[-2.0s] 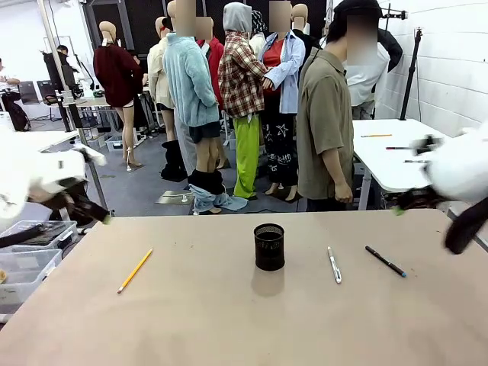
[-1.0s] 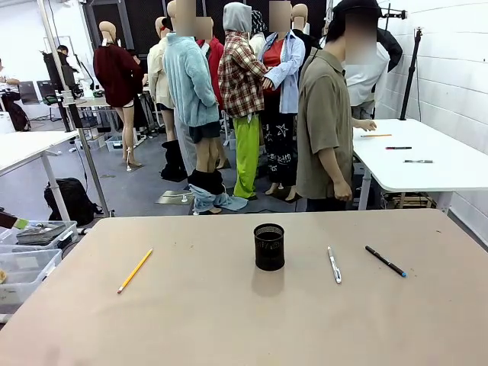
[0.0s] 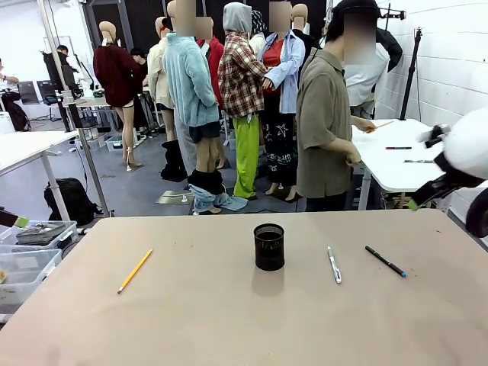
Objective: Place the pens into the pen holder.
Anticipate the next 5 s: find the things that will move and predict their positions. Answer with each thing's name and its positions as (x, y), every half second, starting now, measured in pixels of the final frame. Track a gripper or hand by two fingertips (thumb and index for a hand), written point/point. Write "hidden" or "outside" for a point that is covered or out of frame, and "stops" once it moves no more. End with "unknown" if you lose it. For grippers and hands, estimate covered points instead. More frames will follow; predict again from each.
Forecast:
black pen with blue end: (386, 262) (386, 262) (386, 262) (386, 262) (386, 262) (386, 262) (387, 261) (382, 239) (372, 204) (331, 190) (294, 182)
yellow pencil: (379, 127) (372, 126) (367, 128) (367, 129) (374, 132) (371, 133) (364, 129) (360, 128) (355, 127) hidden hidden
red and black pen: (399, 148) (399, 148) (399, 148) (393, 145) (374, 137) (368, 134) hidden hidden hidden hidden hidden
gray and white pen: (419, 162) hidden hidden hidden hidden hidden hidden hidden (374, 129) hidden hidden
hand on the left: (359, 159)/(355, 164) (379, 145)/(377, 151) (393, 144)/(396, 146) (391, 144)/(397, 144) (376, 134)/(377, 138) (374, 132)/(373, 138) (402, 147)/(408, 149) (401, 144)/(411, 146) (385, 128)/(399, 131) (364, 142)/(371, 146) (341, 156)/(342, 162)
hand on the right: (371, 130)/(376, 128) (366, 127)/(370, 129) outside outside (364, 127)/(368, 131) (364, 127)/(368, 131) (364, 126)/(366, 130) (364, 125)/(367, 128) (364, 124)/(369, 127) outside outside
robot's right gripper: (437, 197)/(410, 207) (401, 217)/(380, 233) (398, 239)/(378, 254) (391, 251)/(371, 265) (396, 255)/(376, 268) (392, 258)/(378, 267) (387, 260)/(383, 263) (387, 250)/(384, 252) (372, 206)/(371, 207) (334, 187)/(334, 188) (290, 182)/(291, 183)

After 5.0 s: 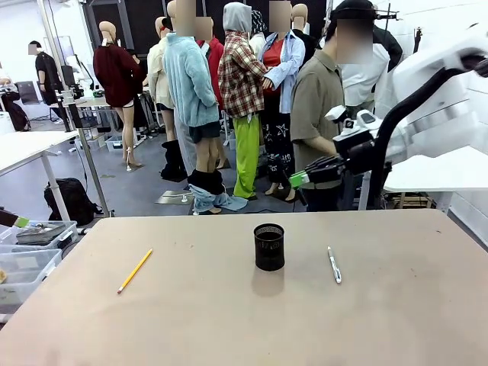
black pen with blue end: (294, 182) (297, 180) (268, 201) (260, 208) (256, 216) (262, 223) (268, 242) stops
hand on the left: (341, 156)/(342, 162) (290, 187)/(285, 193) (274, 189)/(269, 195) (248, 191)/(243, 196) (250, 197)/(246, 203) (248, 206)/(243, 211) (230, 217)/(225, 223) (225, 219)/(221, 225) (217, 220)/(213, 226) (224, 219)/(221, 226) (249, 209)/(246, 215)
hand on the right: outside outside (325, 134)/(326, 142) (307, 147)/(308, 154) (308, 159)/(307, 166) (314, 167)/(310, 174) (303, 181)/(295, 188) (303, 185)/(296, 191) (297, 187)/(293, 194) (297, 185)/(292, 192) (297, 181)/(290, 189)
robot's right gripper: (290, 182)/(291, 183) (292, 183)/(293, 184) (262, 202)/(262, 204) (258, 206)/(259, 207) (253, 215)/(253, 217) (261, 215)/(261, 218) (291, 201)/(291, 208) (376, 200)/(366, 207) (434, 223)/(417, 229) (417, 225)/(401, 229) (377, 207)/(363, 214)

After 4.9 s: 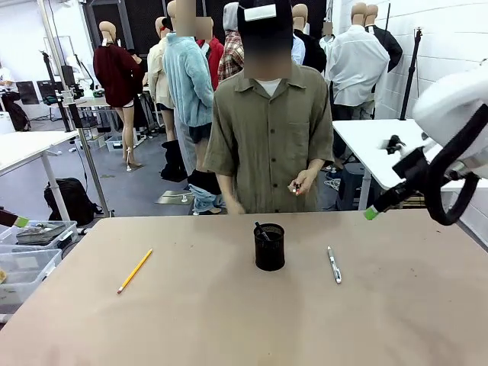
yellow pencil: (297, 187) (292, 184) (284, 185) (264, 199) (267, 228) (276, 236) stops
red and black pen: (297, 186) (291, 183) (283, 185) (267, 200) (269, 234) (273, 242) stops
gray and white pen: (295, 188) (291, 185) (285, 186) (268, 203) (268, 236) (271, 244) stops
hand on the left: (244, 213)/(240, 219) (270, 195)/(267, 201) (286, 181)/(284, 189) (264, 184)/(265, 196) (272, 216)/(269, 229) (256, 198)/(263, 198) (231, 209)/(229, 214) (218, 216)/(214, 222) (218, 219)/(213, 225) (226, 218)/(222, 224) (232, 216)/(228, 222)
hand on the right: (297, 181)/(290, 188) (295, 181)/(289, 190) (297, 184)/(294, 194) (319, 203)/(321, 211) (327, 208)/(331, 215) (326, 208)/(330, 215) (317, 210)/(321, 217) (310, 211)/(314, 217) (311, 211)/(315, 218) (317, 211)/(321, 218) outside
robot's right gripper: (383, 211)/(368, 217) (353, 208)/(342, 216) (334, 223)/(325, 233) (331, 234)/(318, 244) (401, 223)/(392, 229) (419, 224)/(419, 233) (374, 215)/(369, 225) (355, 229)/(342, 239) (348, 239)/(330, 251) (340, 249)/(319, 258) (338, 255)/(316, 262)

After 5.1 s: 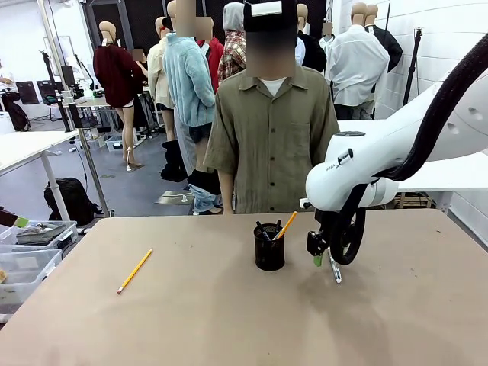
white pen: (334, 265) (334, 265) (333, 264) (335, 264) (354, 234) (343, 211) (317, 193) (278, 181) (263, 192) (258, 204) (255, 215)
robot's right gripper: (338, 257)/(317, 264) (342, 263)/(320, 269) (334, 264)/(326, 267) (334, 264)/(330, 265) (360, 237)/(357, 238) (335, 198)/(334, 199) (319, 190)/(319, 192) (276, 182)/(275, 184) (260, 193)/(258, 195) (256, 205)/(254, 206) (253, 215)/(251, 216)

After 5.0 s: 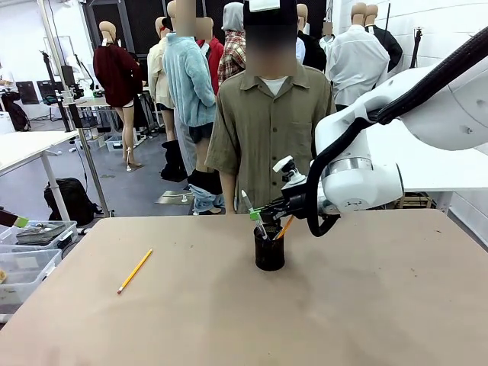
white pen: (255, 215) (256, 223) (261, 236) stops
robot's left gripper: (25, 224)/(4, 211) (25, 224)/(4, 211) (25, 224)/(3, 211) (25, 224)/(3, 211) (25, 224)/(3, 211) (25, 224)/(3, 211) (26, 224)/(5, 211) (68, 214)/(47, 201) (108, 218)/(84, 210) (122, 225)/(98, 218) (143, 241)/(120, 232)
robot's right gripper: (253, 215)/(251, 216) (256, 219)/(253, 222) (272, 204)/(262, 214) (339, 176)/(325, 187) (425, 183)/(411, 192) (452, 187)/(436, 194) stops

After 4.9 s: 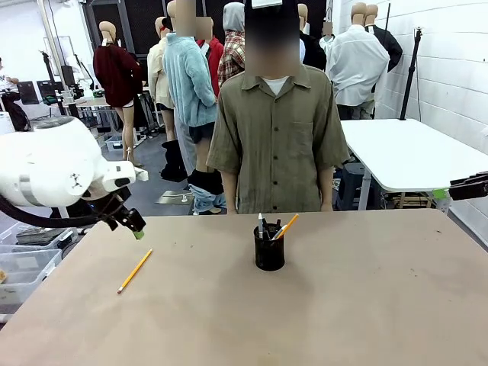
yellow pencil: (135, 271) (135, 271) (135, 271) (135, 271) (135, 271) (135, 269) (145, 232) (169, 203) (185, 188) (214, 173) (250, 177)
robot's left gripper: (139, 237)/(116, 228) (149, 255)/(127, 247) (149, 268)/(127, 259) (146, 275)/(126, 267) (141, 275)/(131, 270) (137, 273)/(135, 272) (144, 235)/(143, 235) (173, 197)/(173, 197) (179, 194)/(178, 194) (216, 173)/(216, 173) (258, 181)/(258, 181)

